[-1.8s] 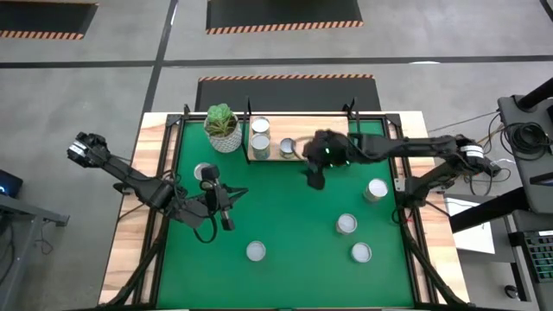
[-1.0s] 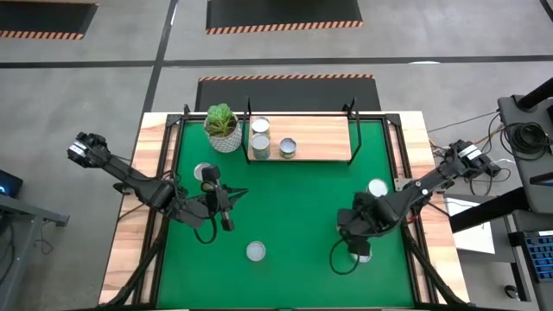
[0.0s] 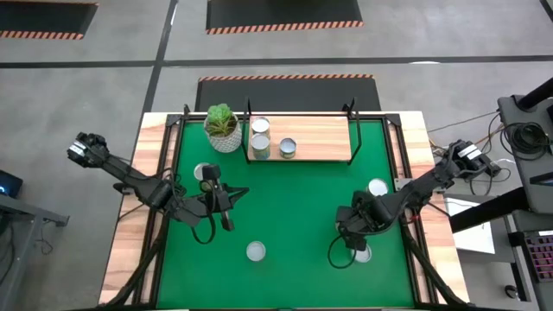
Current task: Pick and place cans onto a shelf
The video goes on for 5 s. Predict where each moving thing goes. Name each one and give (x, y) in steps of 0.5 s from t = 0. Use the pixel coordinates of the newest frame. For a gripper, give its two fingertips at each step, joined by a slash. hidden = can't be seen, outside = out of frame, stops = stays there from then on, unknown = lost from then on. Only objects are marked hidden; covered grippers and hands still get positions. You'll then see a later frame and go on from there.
short silver can: (346, 225) (328, 204) (310, 183) (293, 162) (291, 136) (289, 121) (288, 124) (288, 127) (288, 129) stops
robot's right gripper: (348, 234)/(351, 214) (346, 234)/(349, 218) (327, 215)/(331, 199) (295, 167)/(297, 150) (289, 128)/(294, 115) (289, 129)/(293, 117) (288, 132)/(292, 118) (288, 127)/(291, 113) (289, 126)/(289, 125) (289, 128)/(289, 128) (288, 131)/(288, 131)

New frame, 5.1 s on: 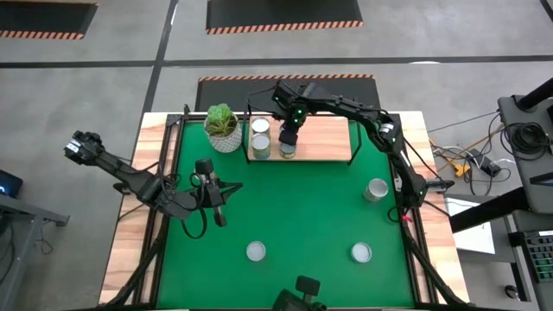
green-label can: (375, 191) (375, 191) (375, 191) (375, 191) (375, 191) (375, 191) (375, 191) (369, 189) (355, 183) (329, 169) (313, 155)
robot's right gripper: (288, 131)/(288, 131) (287, 124)/(287, 124) (295, 162)/(295, 162) (344, 192)/(344, 192) (375, 189)/(377, 188) (369, 191)/(385, 184) (369, 192)/(387, 183) (366, 192)/(381, 185) (352, 187)/(367, 178) (323, 180)/(329, 163) (316, 158)/(316, 141)

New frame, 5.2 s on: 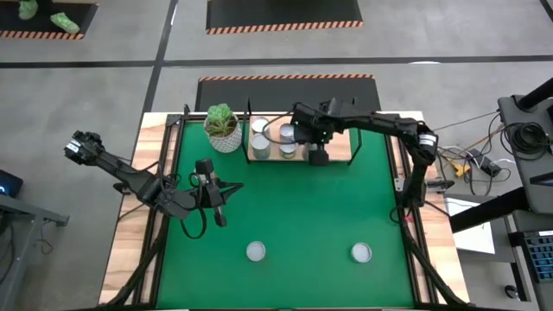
robot's left gripper: (243, 184)/(243, 184) (243, 184)/(243, 184) (243, 184)/(243, 184) (243, 184)/(243, 184) (243, 184)/(243, 184) (243, 184)/(243, 184) (243, 184)/(243, 184) (243, 184)/(243, 184) (239, 174)/(239, 174) (201, 177)/(201, 177) (200, 171)/(201, 172)
robot's right gripper: (313, 154)/(313, 137) (312, 152)/(312, 135) (311, 151)/(311, 135) (311, 150)/(312, 133) (311, 151)/(312, 134) (311, 151)/(312, 134) (312, 151)/(313, 133) (303, 162)/(305, 142) (292, 200)/(290, 176) (311, 194)/(310, 168) (321, 193)/(319, 168)

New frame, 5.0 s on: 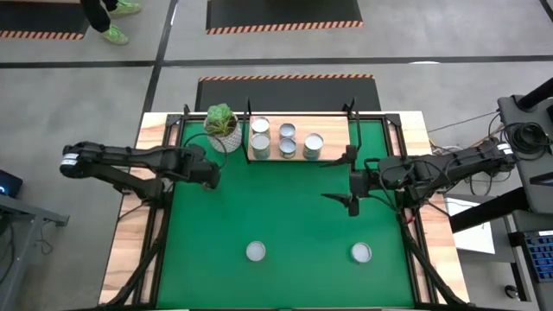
orange-label can: (206, 175) (206, 176) (207, 177) (210, 178) (223, 183) (269, 161) (281, 145) (292, 129) (304, 113) (307, 114) (309, 115)
robot's left gripper: (200, 171)/(201, 172) (192, 164)/(211, 169) (193, 164)/(213, 169) (197, 168)/(213, 172) (212, 173)/(228, 179) (256, 143)/(270, 158) (276, 120)/(288, 137) (293, 104)/(304, 120) (293, 102)/(305, 117) (295, 106)/(307, 119) (300, 103)/(312, 116)
robot's right gripper: (321, 193)/(319, 168) (321, 193)/(319, 168) (322, 193)/(320, 168) (322, 194)/(320, 169) (328, 193)/(326, 168) (332, 194)/(330, 169) stops

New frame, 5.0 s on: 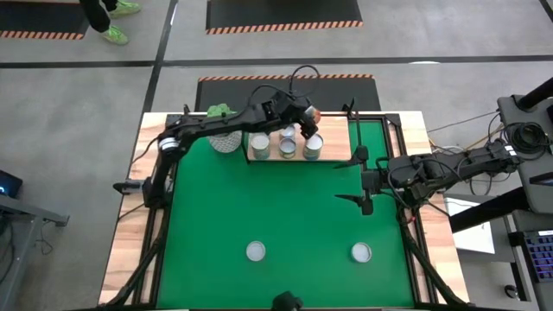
orange-label can: (309, 115) (308, 121) (306, 124) stops
robot's left gripper: (300, 103)/(312, 116) (303, 109)/(314, 122) (301, 112)/(312, 126) (303, 111)/(314, 126) (301, 128)/(305, 141) (288, 139)/(290, 145) (292, 128)/(293, 133) (299, 124)/(300, 128) (298, 128)/(299, 132) (301, 127)/(302, 131) (298, 122)/(299, 126)
robot's right gripper: (335, 194)/(333, 170) (336, 195)/(333, 170) (336, 195)/(334, 170) (336, 195)/(334, 170) (334, 195)/(333, 171) (322, 166)/(330, 146) (315, 105)/(319, 99) (308, 96)/(308, 96) (300, 105)/(300, 105) (302, 109)/(302, 109) (309, 115)/(309, 115)

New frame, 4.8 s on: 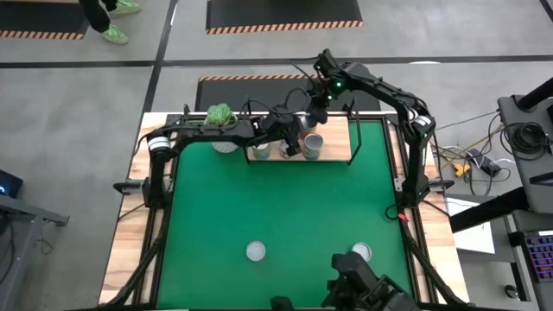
robot's right gripper: (306, 112)/(306, 112) (309, 119)/(309, 119) (307, 105)/(307, 105) (312, 115)/(312, 115) (315, 118)/(315, 118) (315, 115)/(315, 115) (315, 115)/(315, 115) (314, 115)/(314, 115) stops

